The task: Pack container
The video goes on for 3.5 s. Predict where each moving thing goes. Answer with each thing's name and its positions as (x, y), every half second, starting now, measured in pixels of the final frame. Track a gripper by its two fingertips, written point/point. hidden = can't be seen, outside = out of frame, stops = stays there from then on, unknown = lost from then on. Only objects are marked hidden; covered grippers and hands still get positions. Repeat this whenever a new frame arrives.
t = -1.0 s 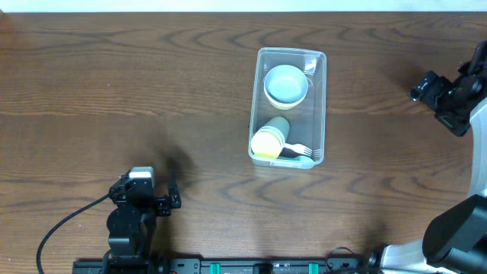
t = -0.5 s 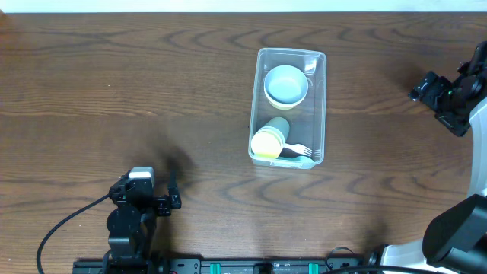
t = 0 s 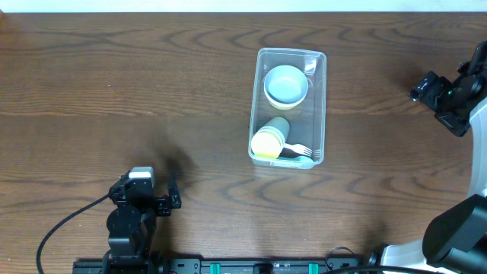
robot's right gripper: (413, 94)/(443, 120) (405, 92)/(449, 112) (380, 166)/(424, 175) (357, 179)/(397, 180) (353, 184)/(392, 185) stops

